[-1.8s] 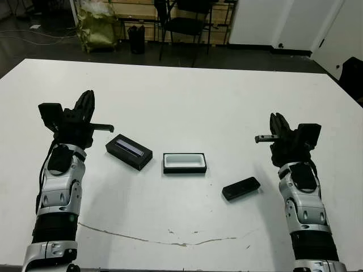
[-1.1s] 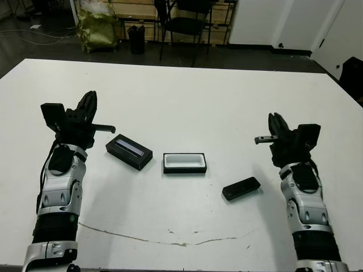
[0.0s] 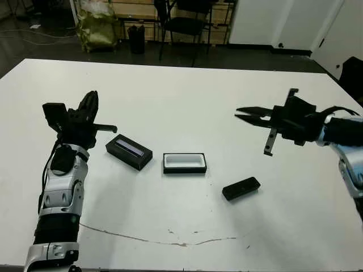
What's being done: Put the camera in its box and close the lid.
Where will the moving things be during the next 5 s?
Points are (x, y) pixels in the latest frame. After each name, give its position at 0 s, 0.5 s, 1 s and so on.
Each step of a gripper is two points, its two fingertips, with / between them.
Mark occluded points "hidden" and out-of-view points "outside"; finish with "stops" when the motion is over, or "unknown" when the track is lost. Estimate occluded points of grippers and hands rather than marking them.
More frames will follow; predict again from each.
black rectangular camera: (241, 189) (241, 189) (241, 189) (241, 189) (241, 189) (241, 189) (241, 189) (241, 188) (244, 186) (252, 182) (254, 181)
left gripper: (92, 91)/(96, 91) (92, 91)/(96, 91) (91, 91)/(95, 91) (93, 96)/(97, 96) (95, 99)/(99, 99) (96, 98)/(100, 98) stops
right gripper: (235, 115)/(237, 109) (228, 143)/(226, 138) (232, 166)/(228, 162) (238, 184)/(235, 179) (244, 199)/(240, 194) (243, 205)/(239, 201) (237, 206)/(234, 201) (233, 204)/(230, 199) (231, 199)/(228, 195) (229, 193)/(225, 189) (237, 193)/(233, 189)

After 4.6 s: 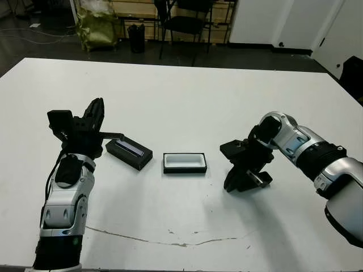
black rectangular camera: (254, 181) (254, 181) (254, 181) (254, 181) (254, 181) (254, 181) (254, 181) (253, 180) (251, 177) (251, 173) (252, 168)
right gripper: (228, 192)/(225, 188) (239, 193)/(235, 189) (249, 195)/(246, 190) (257, 197)/(253, 192) (254, 202)/(250, 197) (253, 202)/(249, 198) (252, 200)/(249, 196) (249, 198)/(245, 193) (247, 191)/(243, 187) (244, 181)/(241, 176) (241, 169)/(238, 165)

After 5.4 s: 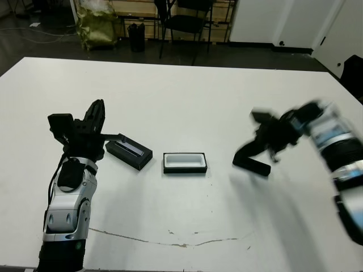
black rectangular camera: (252, 165) (249, 164) (249, 164) (250, 164) (250, 164) (250, 164) (250, 164) (249, 160) (251, 154) (247, 138) (218, 133)
left gripper: (98, 100)/(102, 100) (97, 100)/(101, 100) (95, 101)/(99, 101) (92, 101)/(96, 101) stops
right gripper: (238, 160)/(235, 155) (279, 123)/(281, 118) (281, 140)/(289, 130) (274, 171)/(288, 153) (268, 183)/(286, 156) (258, 180)/(272, 153) (255, 173)/(262, 160) (255, 169)/(260, 159) (257, 164)/(263, 155) (253, 150)/(259, 139) (227, 143)/(230, 130)

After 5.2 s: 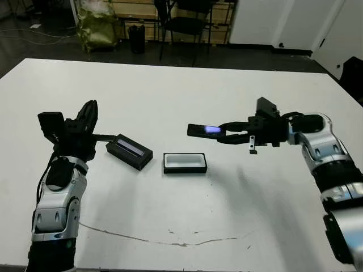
black rectangular camera: (206, 131) (201, 143) (201, 150) (204, 154) (202, 156) (197, 156) (192, 157) (188, 158) (188, 158) (191, 157) (197, 156)
right gripper: (217, 140)/(218, 126) (213, 148)/(211, 135) (213, 154)/(210, 141) (217, 157)/(213, 145) (215, 159)/(211, 146) (210, 159)/(205, 146) (206, 159)/(201, 146) (203, 160)/(198, 147) (203, 160)/(198, 147) (206, 159)/(201, 147) (212, 160)/(207, 147)

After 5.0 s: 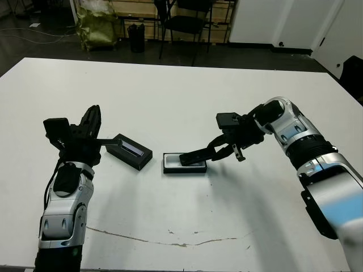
black rectangular camera: (197, 156) (196, 156) (188, 157) (185, 158) stops
right gripper: (212, 160)/(207, 147) (210, 159)/(206, 146) (202, 159)/(197, 146) (199, 161)/(194, 148) (197, 164)/(191, 148) (199, 171)/(188, 148) (200, 178)/(185, 148) (200, 152)/(194, 123) (199, 104)/(212, 83) (197, 121)/(204, 108) (196, 138)/(197, 133)

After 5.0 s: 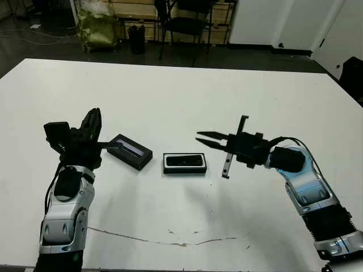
left gripper: (94, 108)/(98, 108) (94, 109)/(98, 109) (95, 109)/(99, 109) (94, 108)/(98, 108) (88, 102)/(92, 102) (80, 87)/(85, 88) (91, 86)/(95, 87) (106, 88)/(109, 91) (121, 91)/(123, 95) (122, 110)/(122, 114) (122, 124)/(120, 128)
right gripper: (196, 138)/(197, 133) (195, 150)/(196, 144) (194, 163)/(195, 156) (201, 154)/(202, 149) (236, 106)/(240, 101) (244, 120)/(265, 114) (243, 126)/(271, 121) (242, 127)/(273, 122) (240, 128)/(276, 123) stops

